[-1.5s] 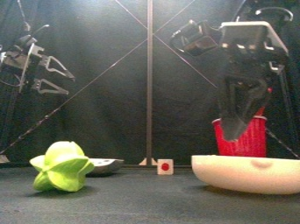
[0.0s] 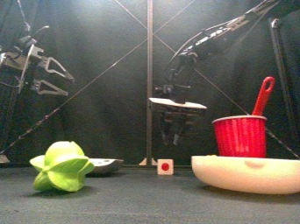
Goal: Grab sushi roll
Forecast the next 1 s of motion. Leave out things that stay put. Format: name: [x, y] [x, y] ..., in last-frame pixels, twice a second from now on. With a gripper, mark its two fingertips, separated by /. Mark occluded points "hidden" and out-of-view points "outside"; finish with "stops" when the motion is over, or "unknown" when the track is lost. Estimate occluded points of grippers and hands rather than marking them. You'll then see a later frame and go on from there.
right gripper: [166, 144]/[176, 144] [160, 157]/[175, 158] [158, 165]/[176, 166]

